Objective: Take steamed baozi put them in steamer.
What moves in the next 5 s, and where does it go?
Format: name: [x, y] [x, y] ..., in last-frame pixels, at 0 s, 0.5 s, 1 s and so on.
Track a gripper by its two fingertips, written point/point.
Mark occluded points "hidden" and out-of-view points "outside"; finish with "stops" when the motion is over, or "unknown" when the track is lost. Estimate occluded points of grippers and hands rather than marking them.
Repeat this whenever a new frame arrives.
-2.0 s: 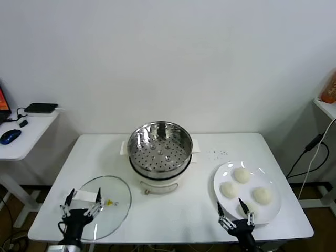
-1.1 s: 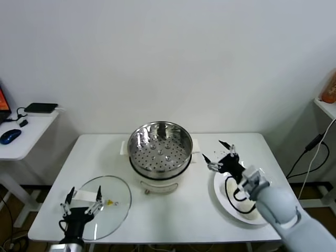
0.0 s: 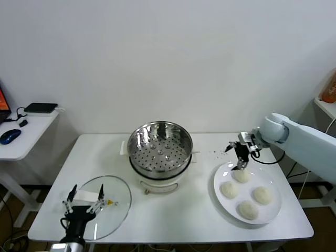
white baozi: [242, 175] [242, 175] [241, 175] [240, 175] [240, 175] [238, 172] [233, 157] [219, 140] [190, 119] [168, 120] [162, 128]
robot's left gripper: [76, 183]/[101, 182] [74, 181]/[100, 180] [72, 181]/[98, 180] [72, 180]/[98, 179] [71, 180]/[98, 179] [71, 181]/[97, 180] [70, 181]/[96, 180] [71, 180]/[97, 179] [70, 178]/[97, 177] [68, 175]/[95, 175] [68, 174]/[95, 174]
robot's right gripper: [231, 153]/[237, 171] [238, 156]/[247, 172] [239, 164]/[248, 180] [239, 167]/[248, 183] [238, 168]/[246, 182] [238, 168]/[245, 180] [232, 156]/[240, 168] [214, 119]/[225, 130] [179, 106]/[193, 115] [156, 120]/[170, 126] [155, 130]/[168, 135]

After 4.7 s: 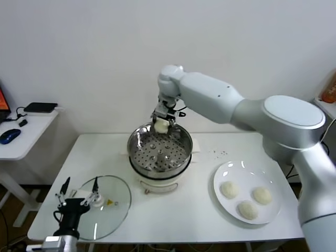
white baozi: [162, 125] [163, 130] [164, 135] [165, 139] stops
robot's right gripper: [155, 125]/[169, 131] [155, 132]/[168, 138] [158, 134]/[171, 140] [159, 136]/[173, 141] [157, 136]/[173, 143] [164, 127]/[181, 135] [191, 107]/[206, 121] [221, 121]/[231, 138] [225, 151]/[234, 169] [229, 170]/[237, 188] [227, 176]/[235, 193]

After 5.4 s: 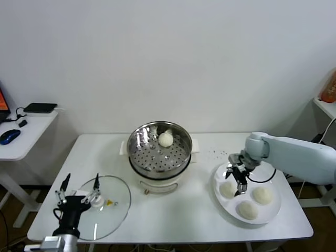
white baozi: [229, 190] [229, 190] [228, 190] [228, 189] [227, 174] [215, 140] [186, 131] [164, 130] [154, 139] [146, 147] [145, 150]
robot's right gripper: [227, 178]/[235, 195] [227, 180]/[235, 197] [228, 183]/[234, 197] [227, 181]/[233, 195] [226, 166]/[231, 179] [214, 132]/[218, 146] [187, 115]/[191, 129] [158, 126]/[162, 139] [148, 136]/[151, 149] [147, 140]/[149, 153] [145, 140]/[149, 156]

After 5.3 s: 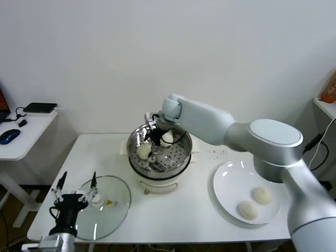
white baozi: [248, 210] [248, 210] [248, 210] [248, 210] [248, 210] [248, 210] [248, 210] [248, 210] [248, 210] [244, 205] [225, 171]
robot's right gripper: [146, 139]/[149, 156] [159, 131]/[164, 147] [193, 119]/[204, 135] [222, 143]/[234, 160] [238, 170]/[248, 189] [243, 187]/[253, 207] [245, 193]/[255, 213] [245, 197]/[256, 216] [245, 200]/[254, 218] [245, 200]/[253, 214] [232, 170]/[244, 183]

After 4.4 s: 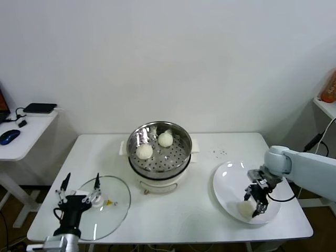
white baozi: [247, 209] [228, 176] [209, 142] [193, 135] [178, 147] [162, 158] [156, 163] stops
robot's left gripper: [69, 171]/[97, 171] [68, 172]/[96, 172] [68, 170]/[96, 170] [70, 168]/[98, 169] [71, 168]/[98, 169] [73, 168]/[100, 169] [73, 168]/[100, 169] [74, 168]/[100, 169] [74, 168]/[100, 169] [77, 168]/[103, 169] [82, 165]/[108, 167]
robot's right gripper: [245, 201]/[253, 216] [235, 176]/[245, 189] [210, 132]/[225, 140] [175, 124]/[191, 128] [154, 141]/[169, 143] [151, 155]/[167, 157] [151, 162]/[166, 163] [149, 164]/[168, 165] [150, 155]/[171, 158] [169, 127]/[188, 138] [219, 119]/[230, 137]

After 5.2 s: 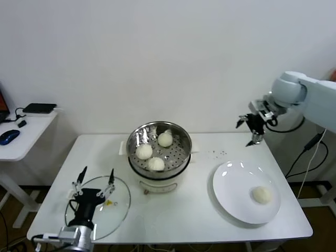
white baozi: [262, 195] [262, 195] [262, 195] [262, 195] [260, 194] [259, 192] [252, 175] [227, 142] [206, 138] [186, 142] [174, 145]
robot's left gripper: [85, 165]/[111, 167] [92, 165]/[117, 168] [93, 165]/[119, 168] [92, 165]/[118, 168] [91, 166]/[117, 168] [91, 165]/[116, 168] [89, 165]/[114, 168] [89, 165]/[115, 167] [85, 164]/[111, 166] [82, 164]/[109, 166] [82, 165]/[108, 167]
robot's right gripper: [237, 126]/[245, 144] [260, 158]/[268, 177] [264, 178]/[271, 198] [260, 183]/[267, 202] [259, 186]/[266, 204] [258, 186]/[263, 200] [253, 173]/[258, 186] [231, 137]/[235, 150] [199, 119]/[201, 132] [175, 128]/[178, 141] [175, 141]/[178, 154]

